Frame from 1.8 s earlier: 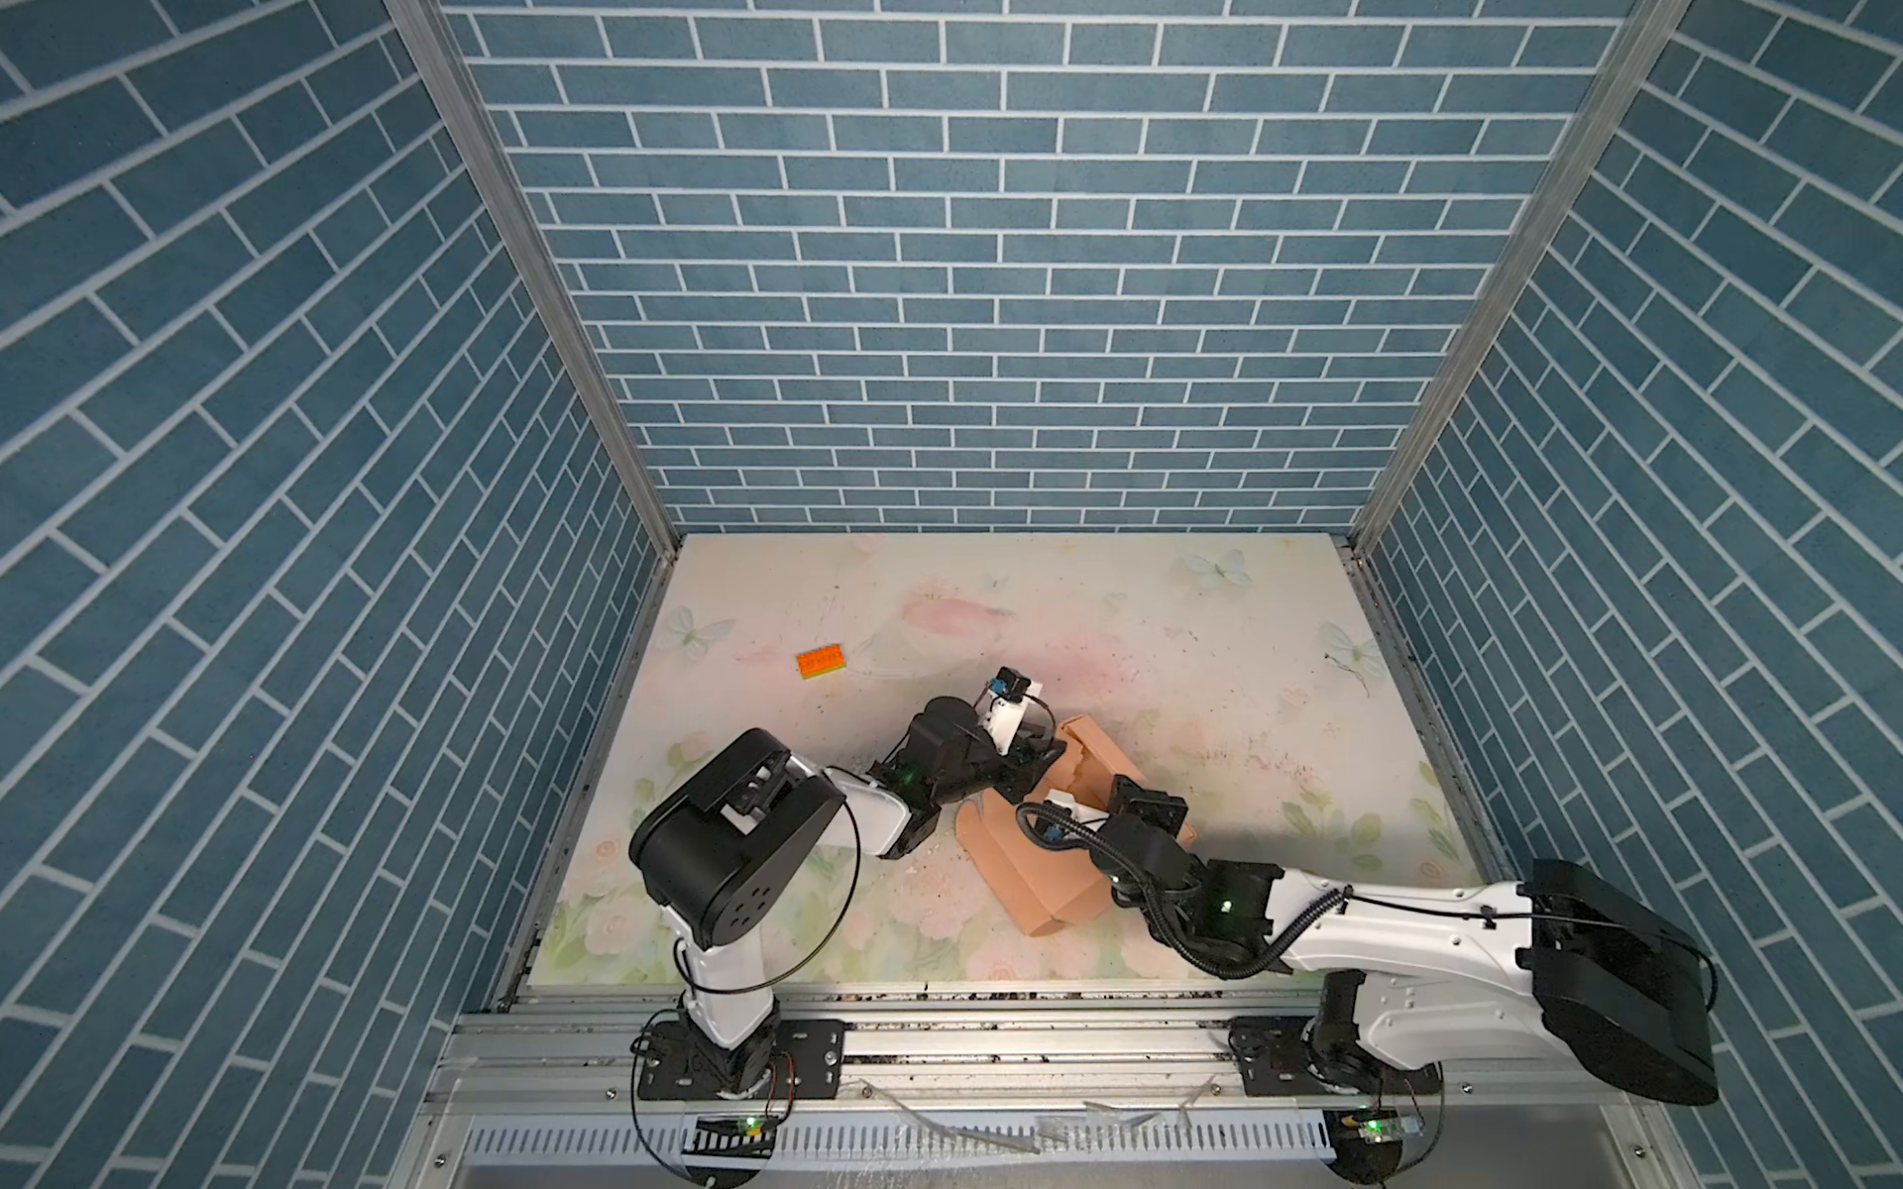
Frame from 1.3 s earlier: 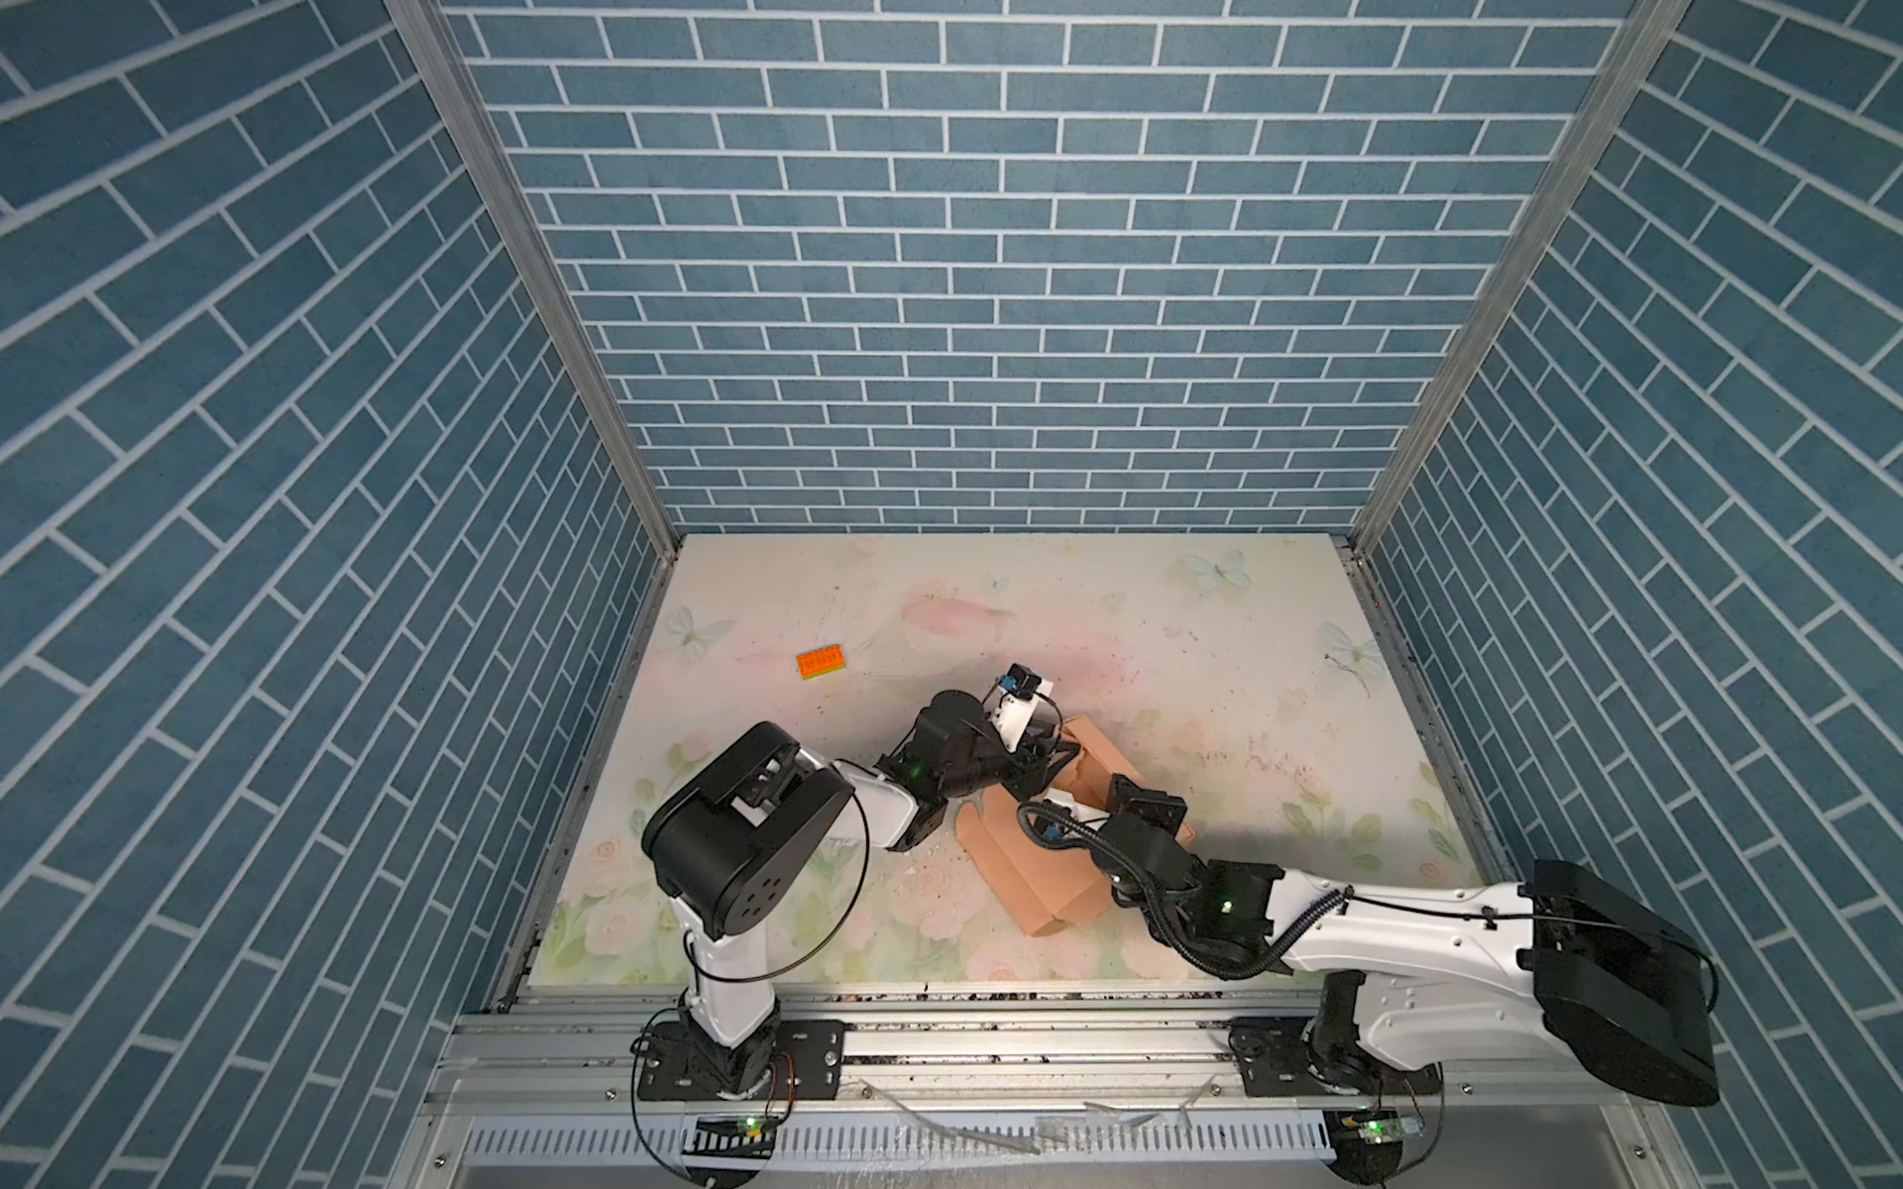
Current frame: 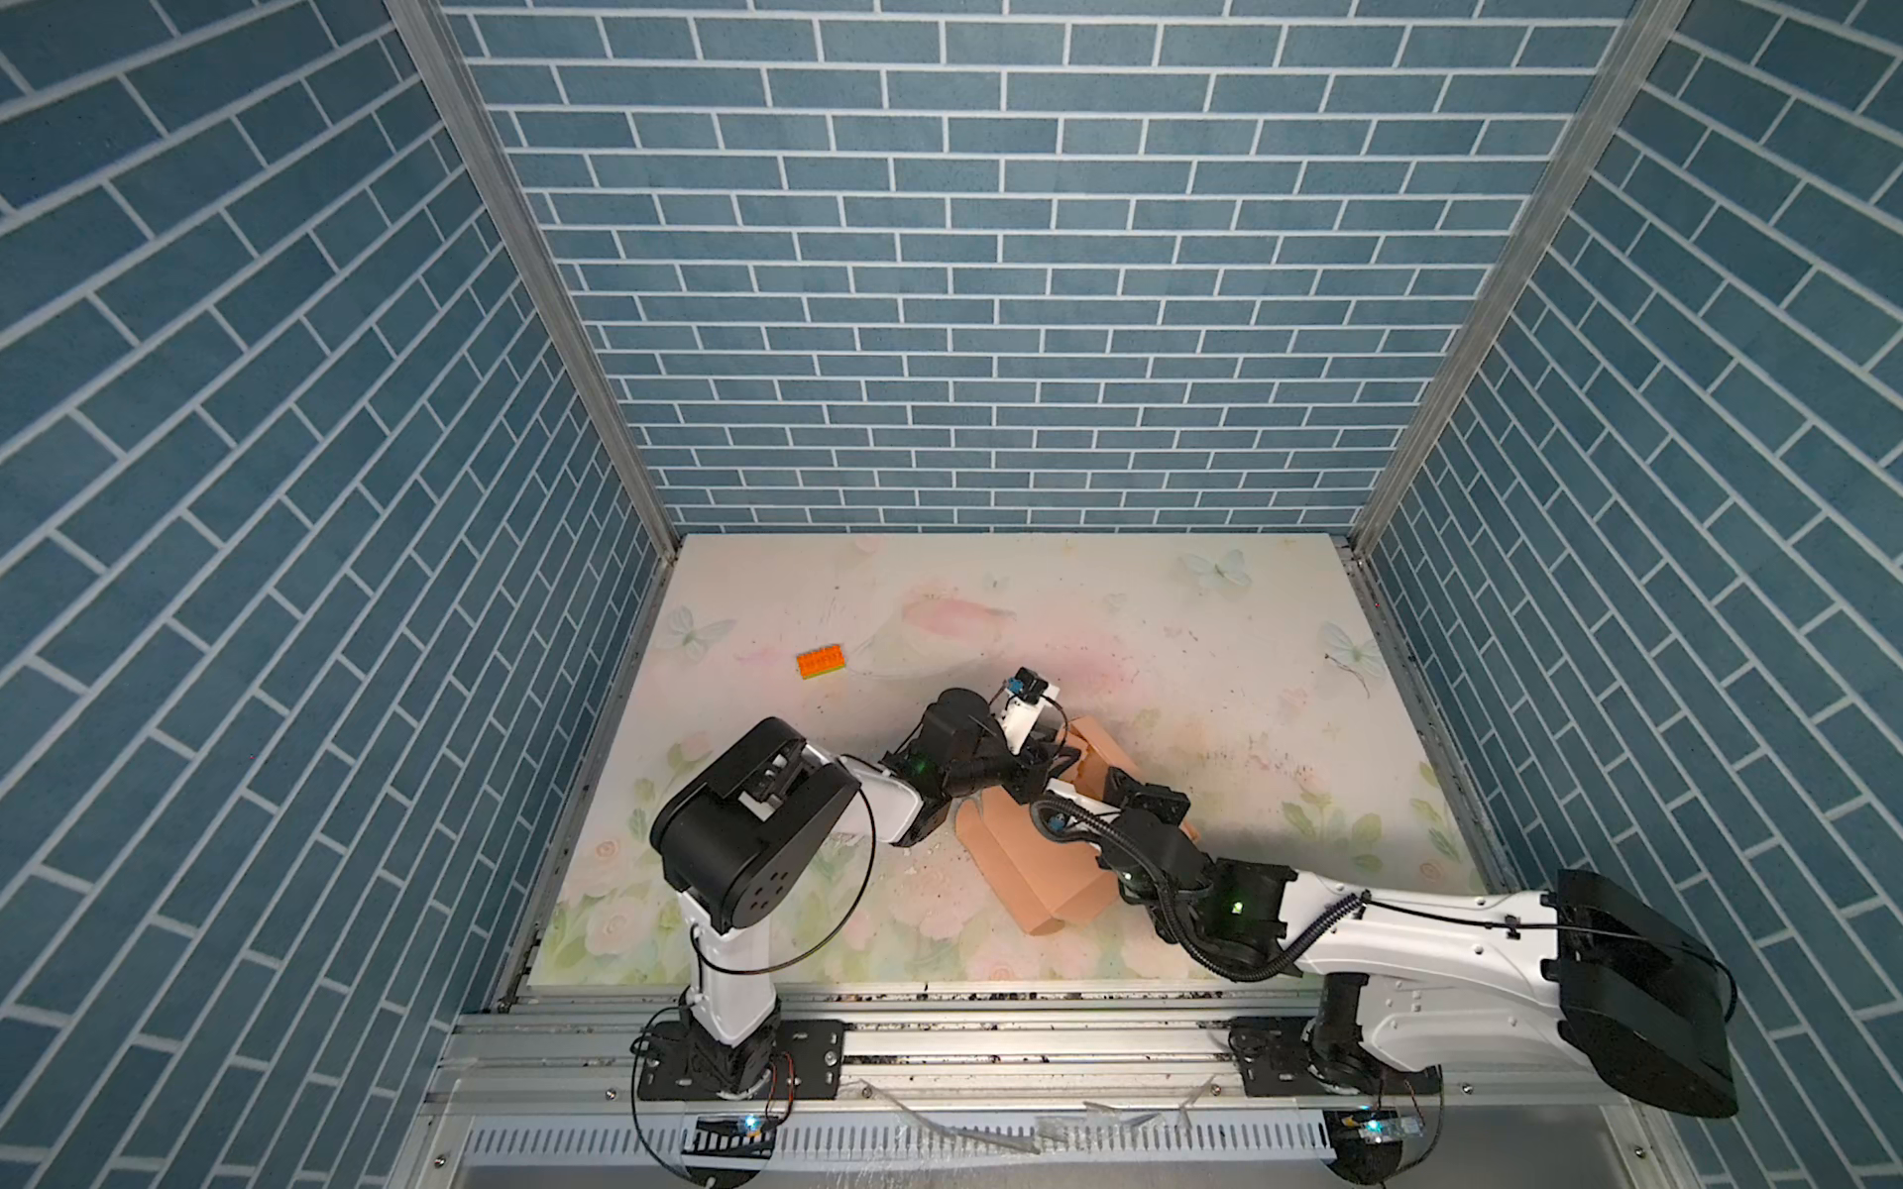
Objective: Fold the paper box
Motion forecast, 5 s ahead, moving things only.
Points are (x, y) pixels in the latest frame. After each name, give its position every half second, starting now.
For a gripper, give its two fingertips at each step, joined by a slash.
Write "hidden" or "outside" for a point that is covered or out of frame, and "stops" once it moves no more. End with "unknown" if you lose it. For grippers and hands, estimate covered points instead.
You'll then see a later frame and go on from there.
salmon paper box: (1056, 823) (1077, 823) (1072, 823) (1058, 823) (1044, 823) (1043, 809) (1044, 794) stops
robot's left gripper: (1058, 736)/(1078, 755) (1071, 740)/(1073, 742) (1065, 737)/(1067, 738) (1030, 732)/(1032, 733) (998, 737)/(1000, 738) (984, 726)/(985, 727) (984, 715)/(986, 715) stops
robot's right gripper: (1112, 775)/(1114, 770) (1110, 776)/(1113, 771) (1124, 753)/(1130, 747) (1185, 694)/(1205, 687) (1177, 715)/(1200, 713) (1162, 717)/(1190, 721) (1166, 718)/(1189, 724) (1143, 718)/(1160, 722) (1116, 724)/(1129, 720) (1094, 738)/(1108, 729) (1080, 745)/(1099, 733)

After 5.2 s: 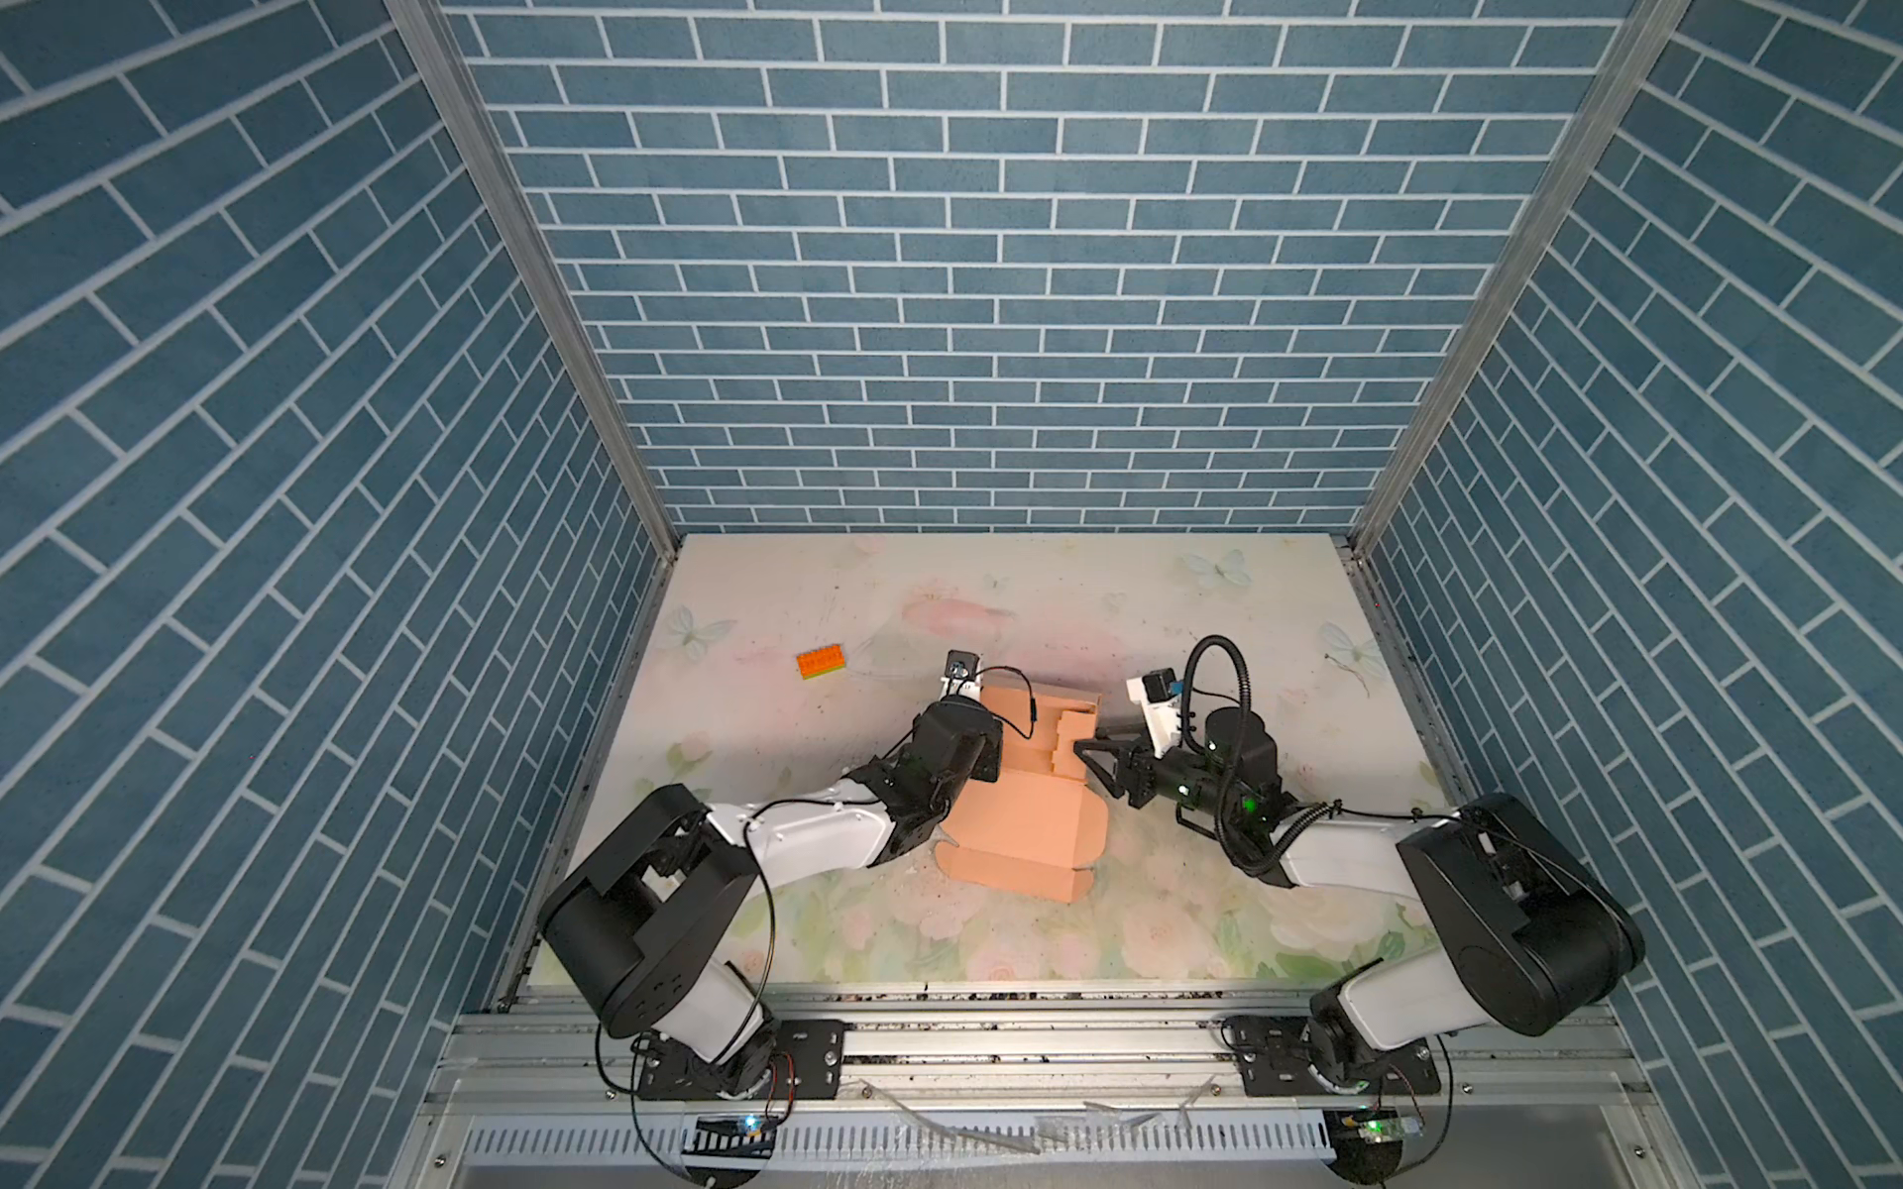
robot's right gripper: (1075, 746)/(1095, 734) (1089, 734)/(1111, 725) (1079, 723)/(1096, 717) (1102, 720)/(1104, 720) (1107, 704)/(1109, 704) (1104, 702)/(1107, 702) (1096, 724)/(1129, 721) (1095, 739)/(1129, 735) (1081, 760)/(1108, 755) (1099, 743)/(1102, 743) (1099, 737)/(1102, 736)

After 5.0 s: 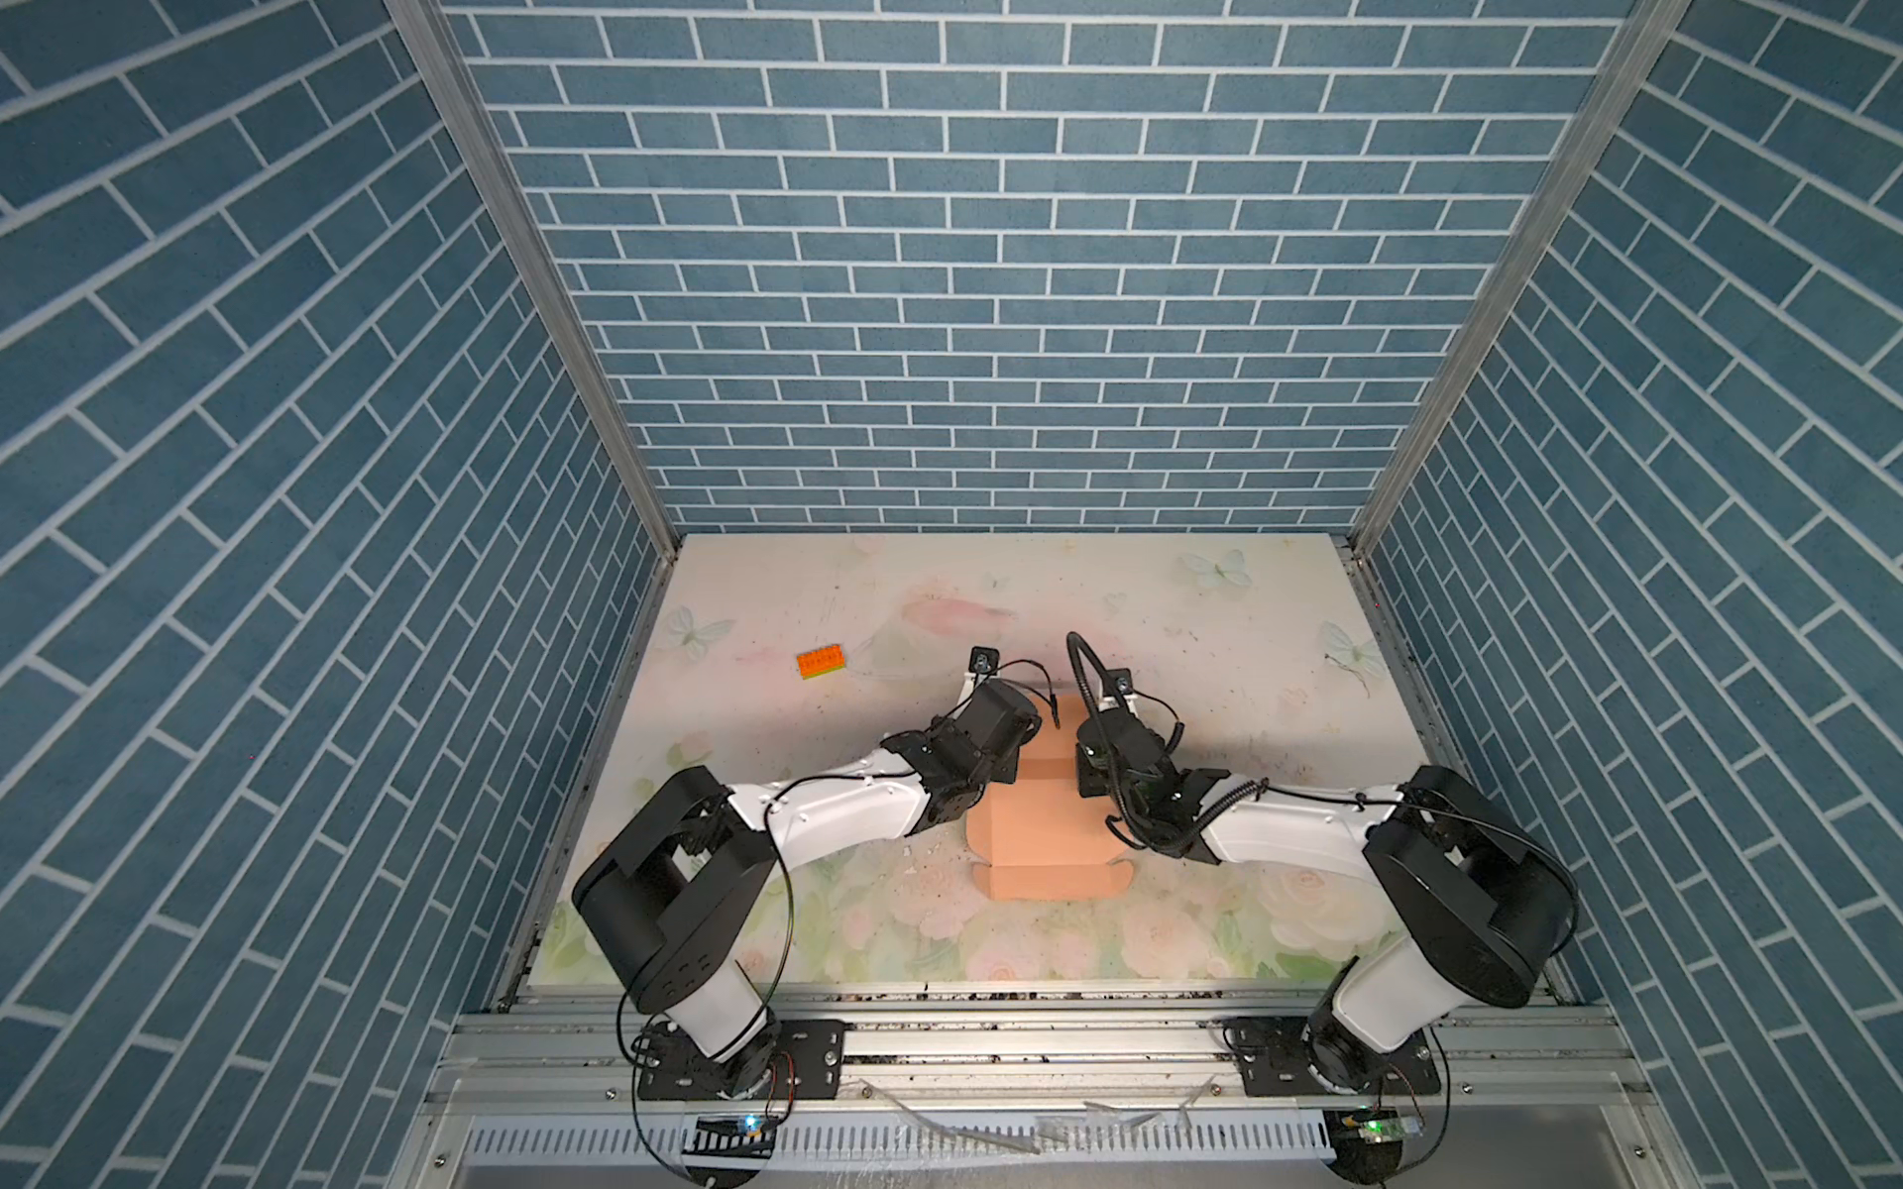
salmon paper box: (1047, 800) (1054, 799) (1046, 800) (1044, 812) (1044, 814) (1038, 815) (1032, 816) (1024, 817) (1017, 815) stops
robot's left gripper: (984, 726)/(986, 727) (987, 730)/(989, 731) (979, 727)/(998, 730) (967, 733)/(991, 735) (982, 749)/(996, 751) (981, 743)/(987, 744) (979, 732)/(981, 732) (971, 744)/(974, 744) stops
robot's right gripper: (1099, 737)/(1102, 737) (1099, 737)/(1102, 737) (1099, 746)/(1101, 746) (1093, 750)/(1096, 750) (1095, 752)/(1098, 752) (1097, 753)/(1099, 753) (1096, 757)/(1098, 756) (1083, 764)/(1086, 764) (1077, 791)/(1080, 791) stops

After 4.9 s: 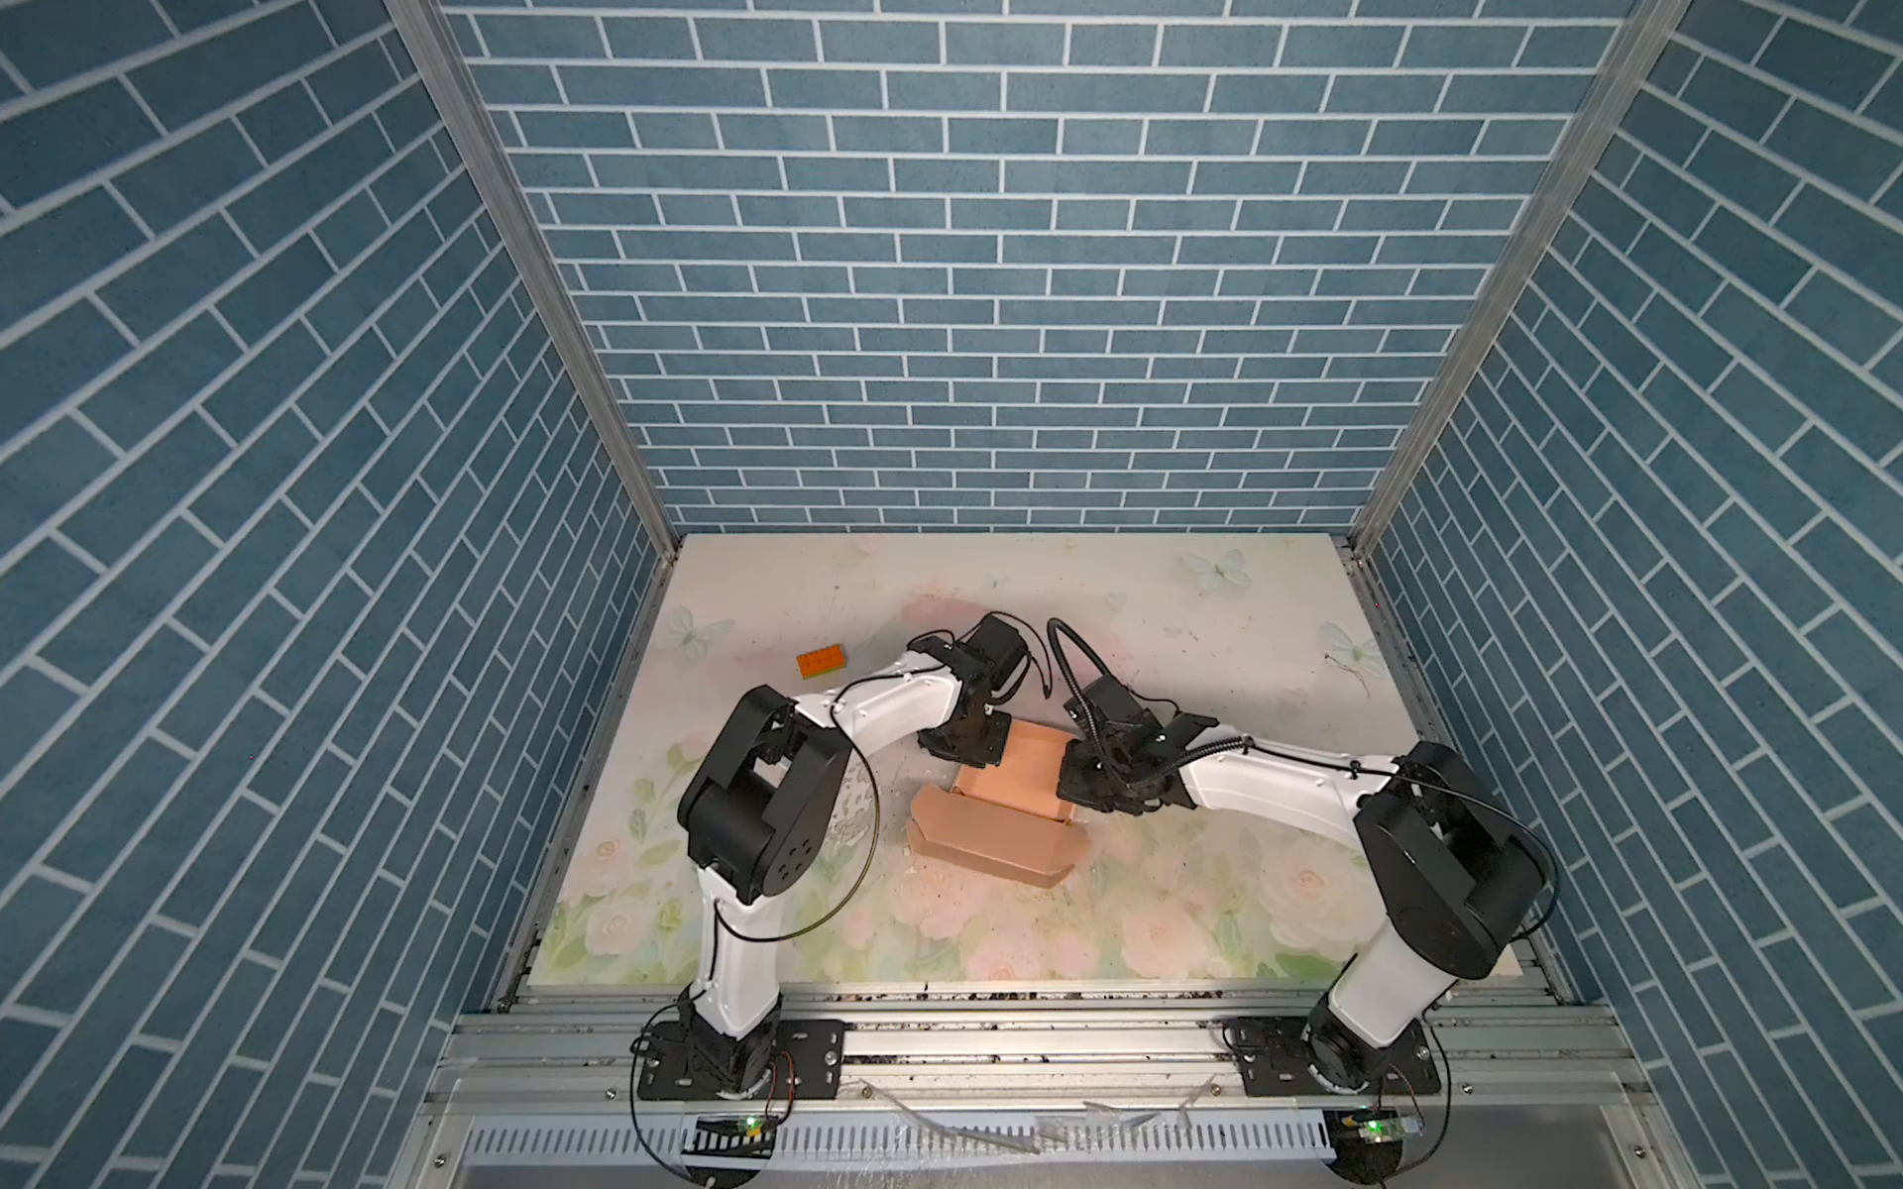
salmon paper box: (1005, 806) (1008, 806) (1005, 801) (1004, 804) (1002, 809) (999, 806) (999, 800) (999, 800) (1005, 812) (1013, 816) (1039, 845)
robot's left gripper: (967, 755)/(981, 758) (966, 745)/(986, 749) (973, 734)/(1000, 738) (975, 736)/(985, 738) (960, 737)/(968, 739) (956, 739)/(959, 740) (956, 740)/(959, 741) (950, 749)/(959, 752) (942, 767)/(985, 777) (933, 736)/(998, 741) (945, 727)/(1003, 735)

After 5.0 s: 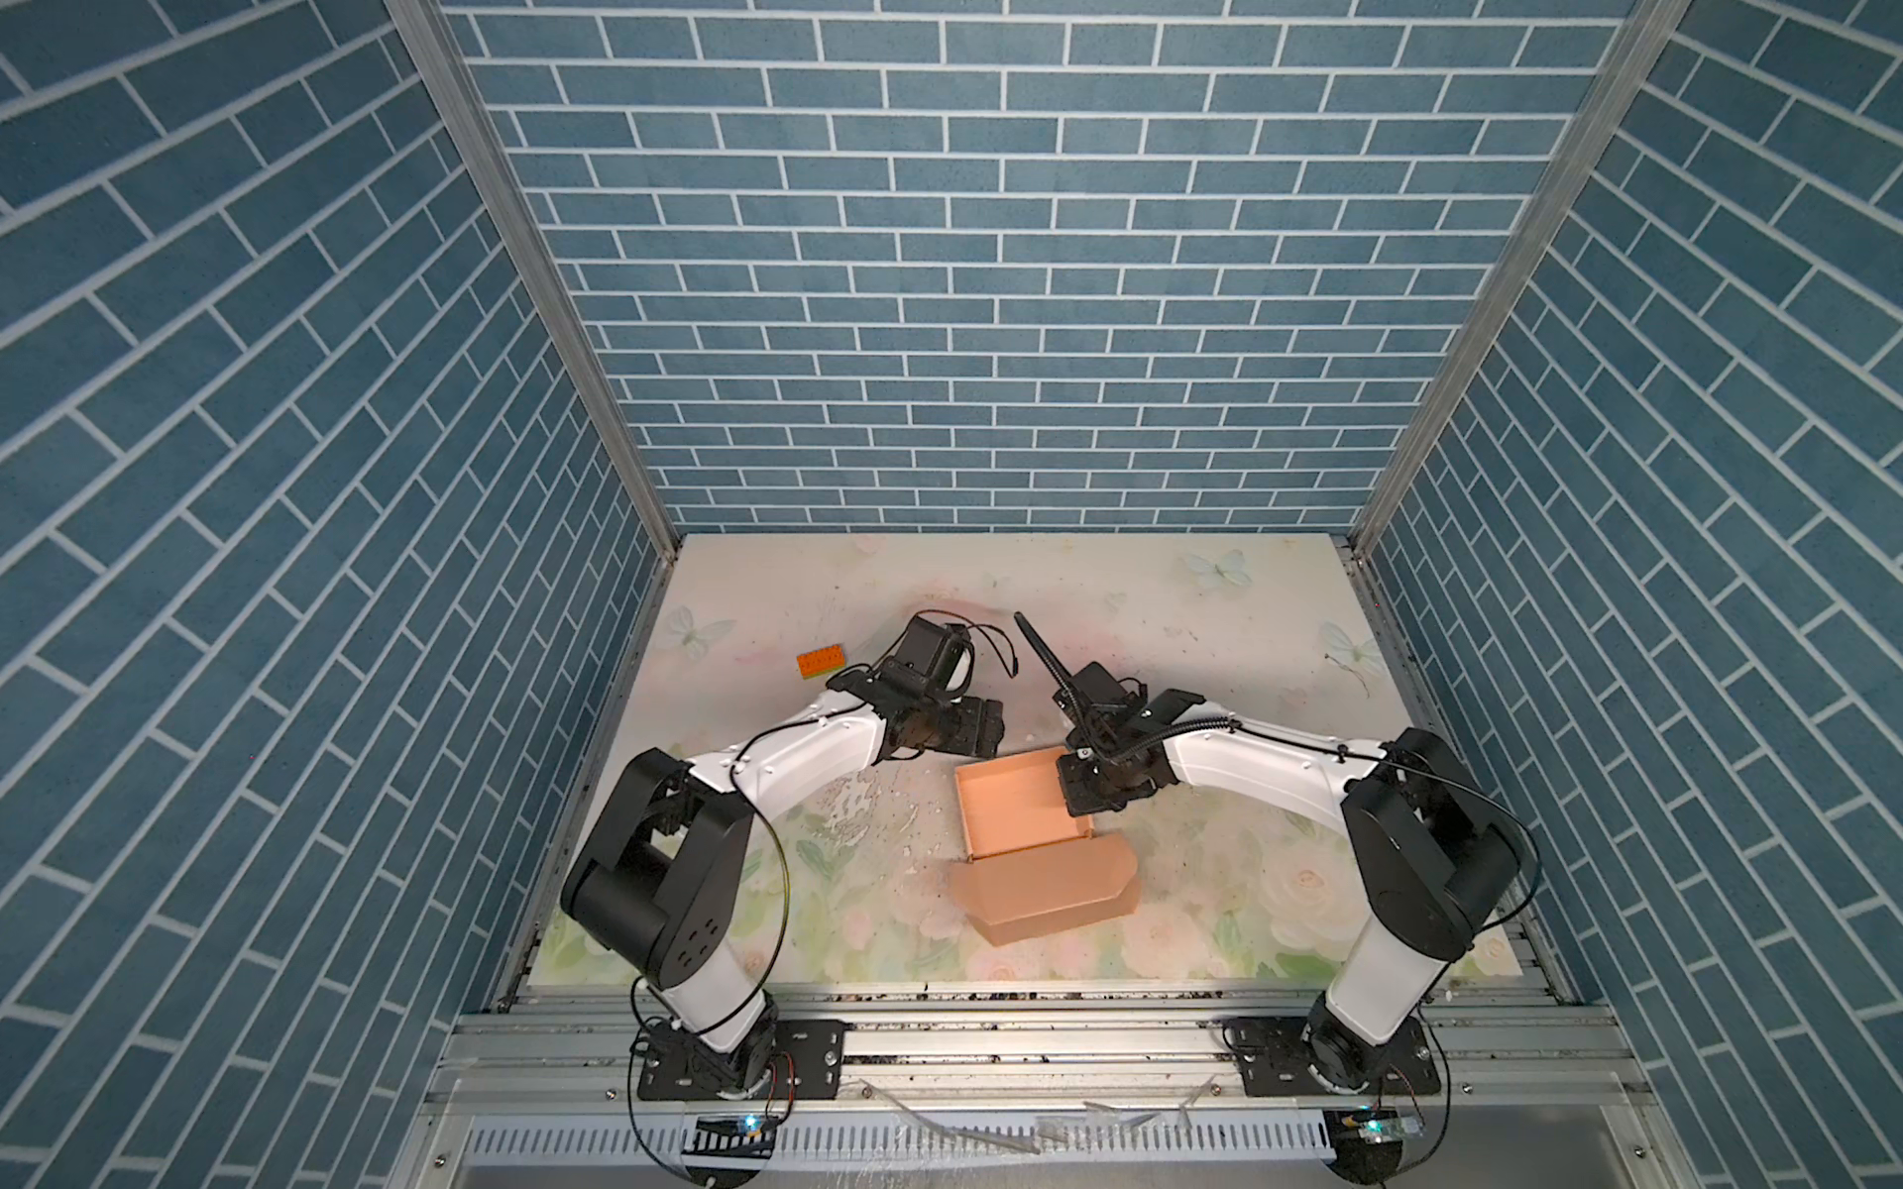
salmon paper box: (1038, 844) (1056, 859) (1070, 859) (1073, 859) (1076, 853) (1089, 833) (1091, 826) stops
robot's left gripper: (943, 725)/(1001, 733) (968, 749)/(1017, 768) (969, 782)/(1008, 804) (984, 788)/(1001, 801) (988, 798)/(991, 800) stops
robot's right gripper: (1079, 797)/(1081, 797) (1083, 800)/(1085, 799) (1092, 801)/(1094, 800) (1089, 797)/(1091, 796) (1088, 795)/(1091, 794) (1076, 784)/(1089, 777) (1059, 772)/(1075, 764) (1055, 770)/(1068, 762) (1061, 771)/(1066, 767) (1065, 766)/(1067, 765) (1072, 756)/(1075, 754)

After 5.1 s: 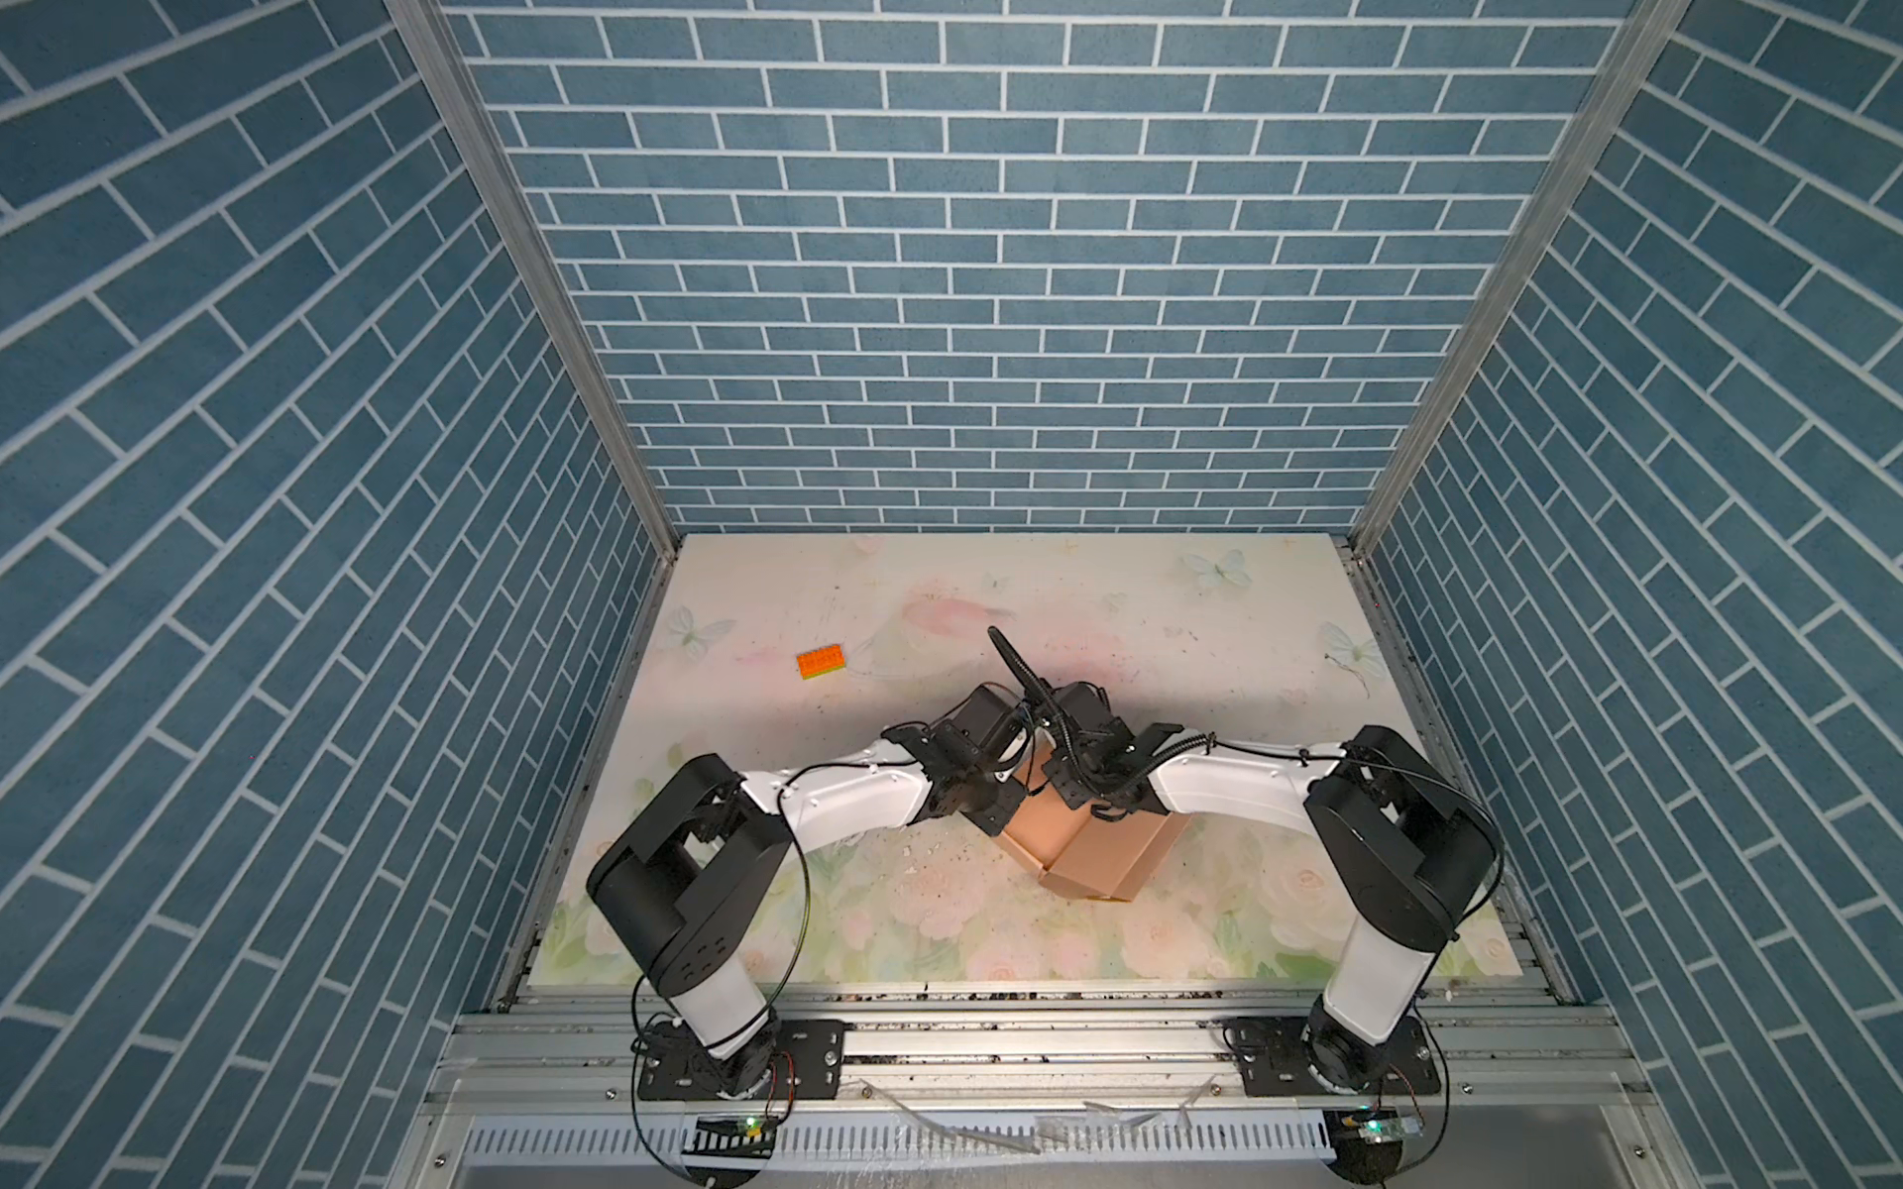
salmon paper box: (1085, 817) (1082, 811) (1082, 809) (1086, 817) (1086, 815) (1071, 792) (1056, 776) stops
robot's left gripper: (1002, 797)/(1003, 797) (1001, 797)/(1002, 798) (999, 800)/(1000, 801) (998, 806)/(999, 806) (996, 805)/(997, 806) (974, 793)/(976, 794) (967, 788)/(968, 788) (966, 788)/(969, 789) (966, 789)/(971, 790) (944, 782)/(985, 791) (914, 729)/(987, 735)
robot's right gripper: (1074, 755)/(1076, 753) (1066, 754)/(1069, 753) (1057, 757)/(1059, 755) (1053, 773)/(1070, 759) (1071, 738)/(1098, 722) (1142, 678)/(1175, 675) (1151, 695)/(1184, 702) (1125, 719)/(1154, 731) (1113, 742)/(1131, 750) (1128, 742)/(1129, 743) (1129, 738)/(1131, 739)

